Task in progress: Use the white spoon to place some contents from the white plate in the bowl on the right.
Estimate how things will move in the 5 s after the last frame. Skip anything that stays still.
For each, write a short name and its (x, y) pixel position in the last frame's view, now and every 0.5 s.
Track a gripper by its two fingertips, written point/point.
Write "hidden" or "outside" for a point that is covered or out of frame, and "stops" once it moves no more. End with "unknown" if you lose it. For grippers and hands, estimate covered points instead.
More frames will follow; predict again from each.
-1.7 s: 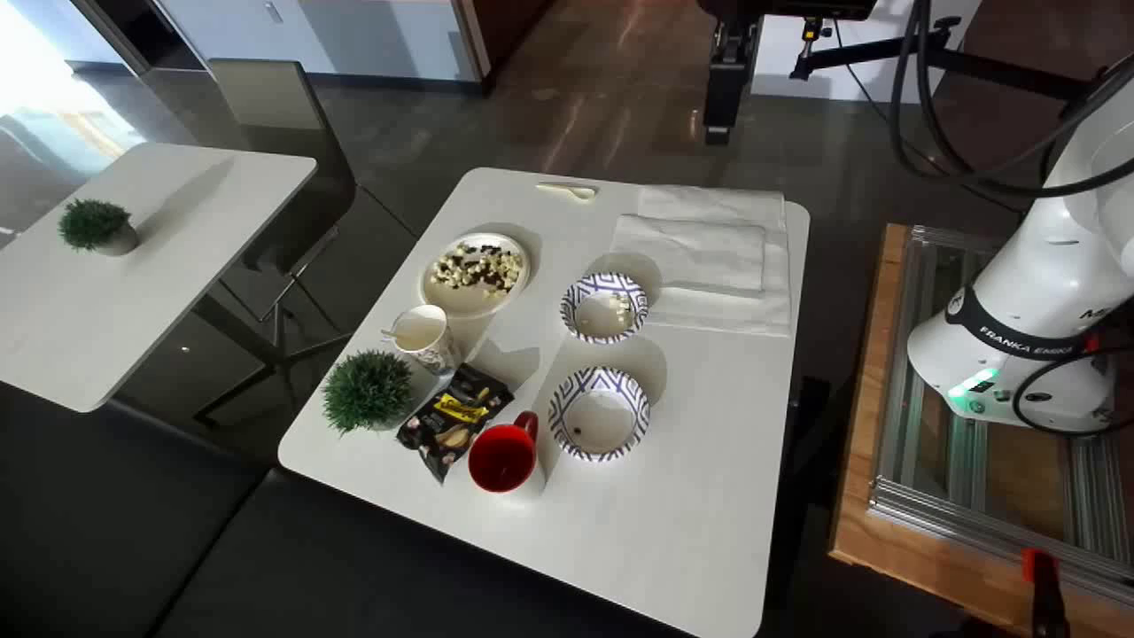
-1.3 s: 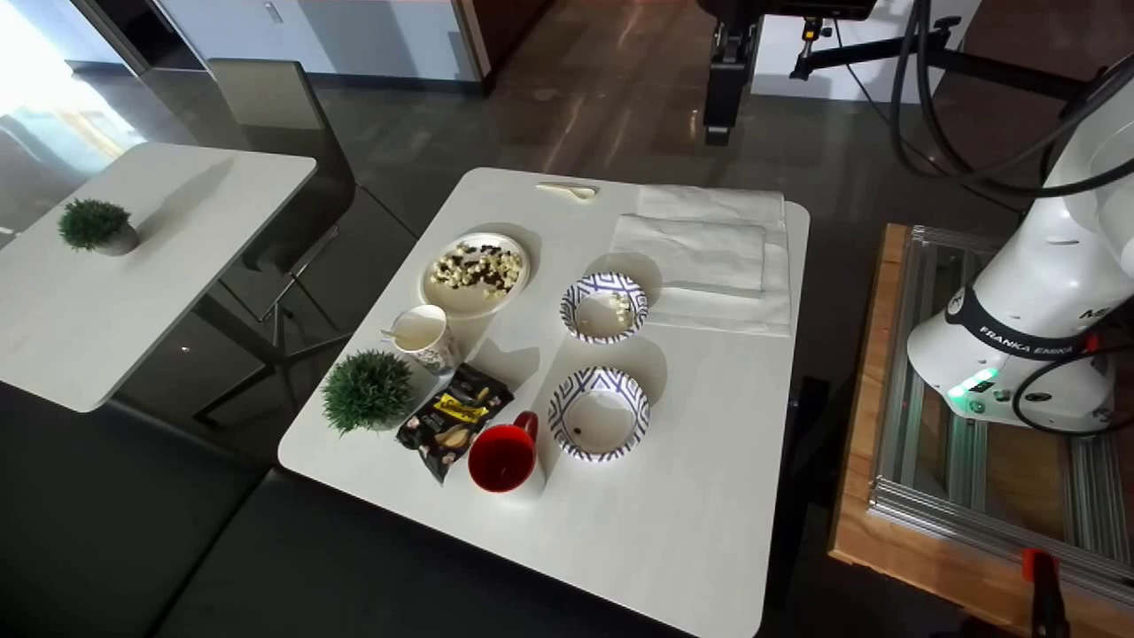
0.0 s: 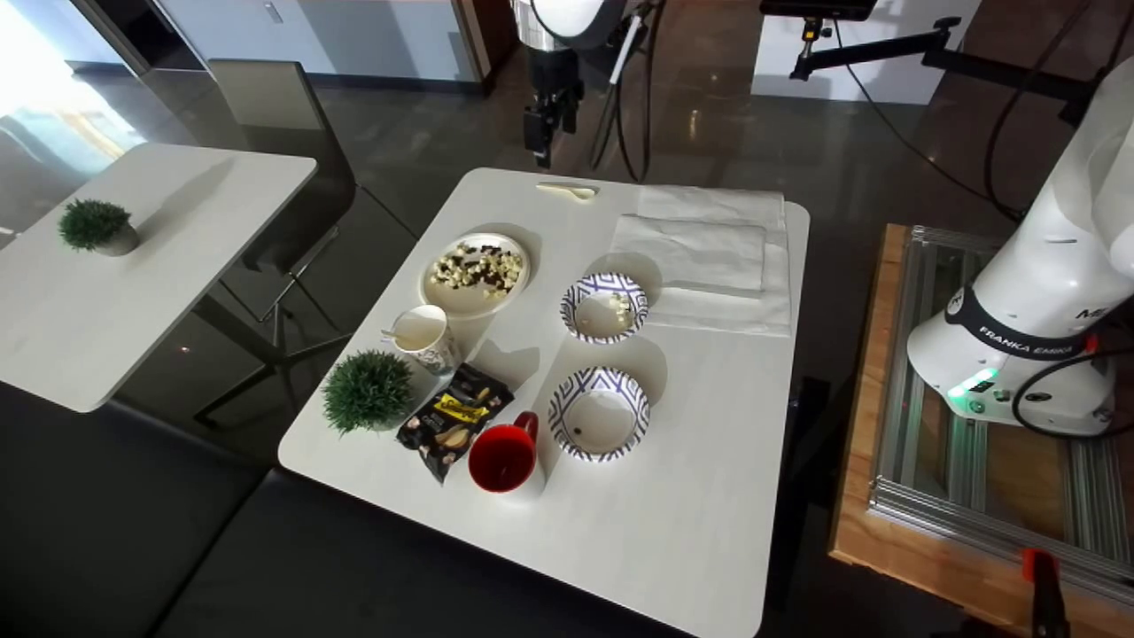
gripper: (570, 132)/(547, 165) (562, 134)/(536, 162) (560, 135)/(533, 163) (585, 150)/(557, 177) (578, 153)/(554, 179) (574, 164)/(551, 186) (566, 174)/(542, 194) (567, 176)/(543, 196) (573, 175)/(550, 196) (575, 177)/(554, 198) (575, 185)/(560, 200)

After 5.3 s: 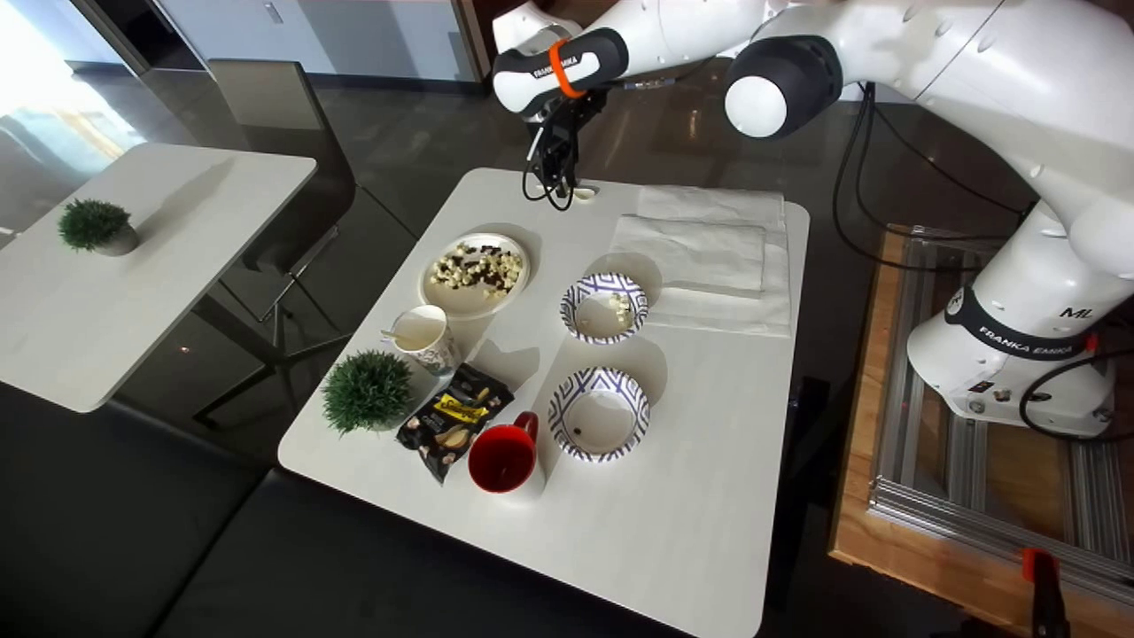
white spoon: (569, 190) (555, 188) (487, 191) (457, 209) (450, 226) (451, 230) (447, 241) (443, 240) (442, 243) (445, 245) (452, 245)
gripper: (574, 186)/(564, 197) (560, 188)/(557, 191) (493, 194)/(490, 197) (462, 211)/(459, 214) (455, 227)/(453, 230) (457, 231)/(455, 234) (453, 245)/(452, 249) (447, 241)/(446, 245) (445, 246)/(444, 250) (449, 245)/(447, 249) (455, 247)/(453, 250)

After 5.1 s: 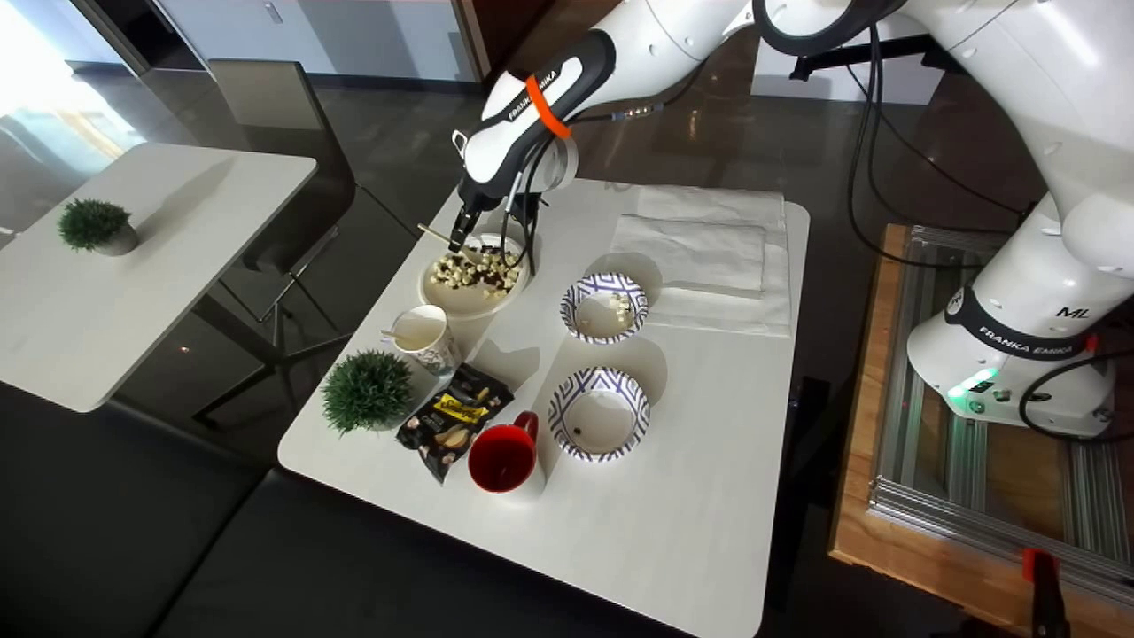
white spoon: (454, 245) (460, 245) (467, 249) (477, 253) (488, 257) (496, 261) stops
white plate with snacks: (475, 273) (475, 273) (478, 273) (483, 273) (490, 272) (496, 271) stops
popcorn pieces: (501, 264) (502, 264) (505, 264) (512, 264) (521, 265) (528, 266) stops
gripper: (457, 247)/(455, 251) (465, 248)/(463, 252) (469, 252)/(467, 256) (480, 255)/(477, 259) (493, 259)/(491, 263) (501, 261)/(499, 265) (502, 262)/(500, 266) (496, 266)/(495, 270) (500, 263)/(499, 267) stops

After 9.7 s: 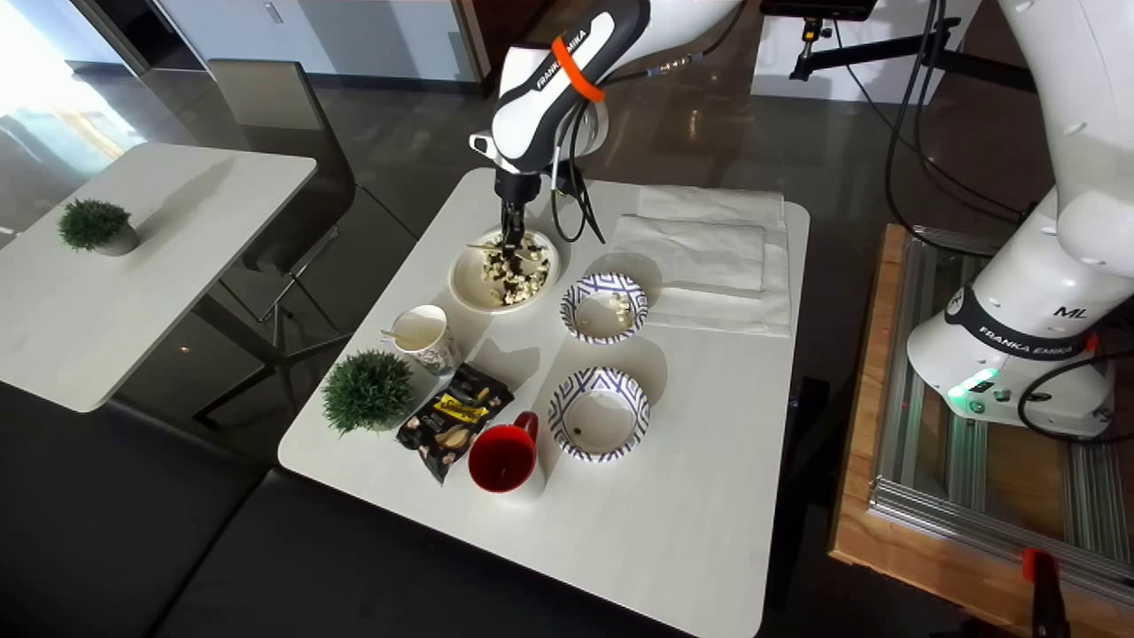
white spoon: (508, 248) (511, 251) (514, 254) (516, 256) (517, 258) (517, 259) (518, 259) (522, 256) (532, 246) (546, 216) (562, 225)
gripper: (508, 252)/(509, 256) (511, 258)/(512, 261) (513, 256)/(514, 260) (513, 261)/(516, 265) (512, 260)/(516, 265) (511, 258)/(515, 262) (511, 254)/(516, 258) (513, 252)/(518, 255) (510, 245)/(516, 248) (529, 222)/(534, 226) (574, 225)/(578, 230)

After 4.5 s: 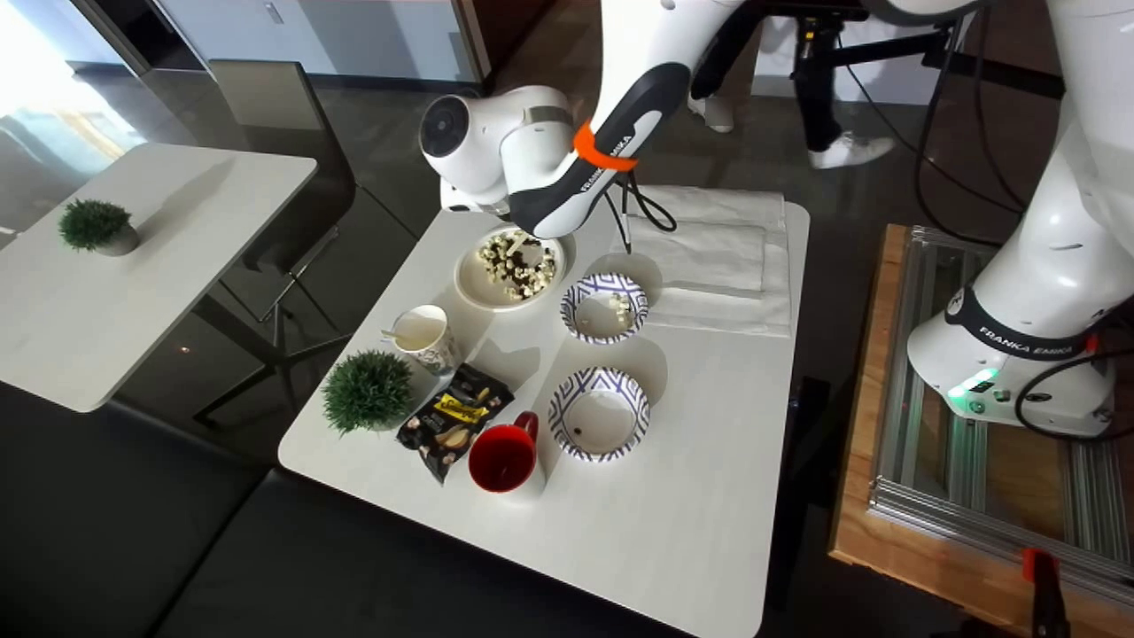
white spoon: (547, 214) (563, 226) (578, 237) (580, 247) (581, 265) (582, 280) (583, 294) (586, 304) (587, 305) (600, 272) (610, 232)
popcorn pieces: hidden hidden (611, 220) (604, 226) (604, 247) (606, 265) (608, 283) (611, 297) stops
gripper: (532, 221)/(537, 226) (576, 226)/(580, 231) (587, 234)/(591, 238) (575, 242)/(578, 247) (578, 262)/(581, 266) (578, 278)/(583, 281) (578, 292)/(583, 294) (588, 306)/(593, 306) (583, 308)/(588, 307) (598, 278)/(603, 278) (612, 224)/(617, 226)

